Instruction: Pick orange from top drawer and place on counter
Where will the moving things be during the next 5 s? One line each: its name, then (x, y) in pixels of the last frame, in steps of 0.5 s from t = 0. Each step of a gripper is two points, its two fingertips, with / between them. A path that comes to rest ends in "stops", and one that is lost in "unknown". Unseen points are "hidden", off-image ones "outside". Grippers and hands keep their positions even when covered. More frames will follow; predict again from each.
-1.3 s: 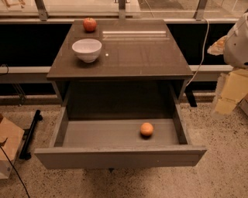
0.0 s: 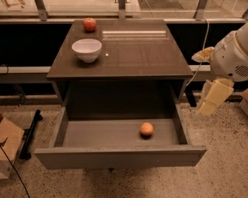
robot gripper: (200, 117)/(193, 58) (184, 121)/(182, 67) (179, 122)/(178, 70) (172, 125)/(172, 75) (161, 128)/(164, 81) (158, 131)/(163, 85) (154, 135)/(158, 90) (148, 137)/(154, 96) (143, 137)/(151, 102) (141, 138)/(150, 108) (142, 141)/(152, 113)

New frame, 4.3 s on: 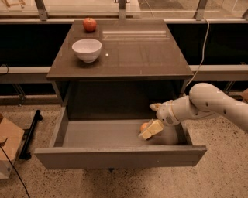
orange: (147, 129) (147, 129) (147, 129) (147, 127) (148, 125) (151, 105) (155, 76) (160, 52) (157, 50) (152, 50) (147, 49)
robot gripper: (141, 137)/(150, 106) (142, 140)/(151, 111) (142, 138)/(149, 118) (143, 135)/(148, 119) (144, 131)/(148, 119) (148, 112)/(151, 100) (152, 84)/(154, 70) (156, 60)/(158, 45) (153, 58)/(156, 44) (146, 56)/(151, 44) (142, 54)/(147, 44)

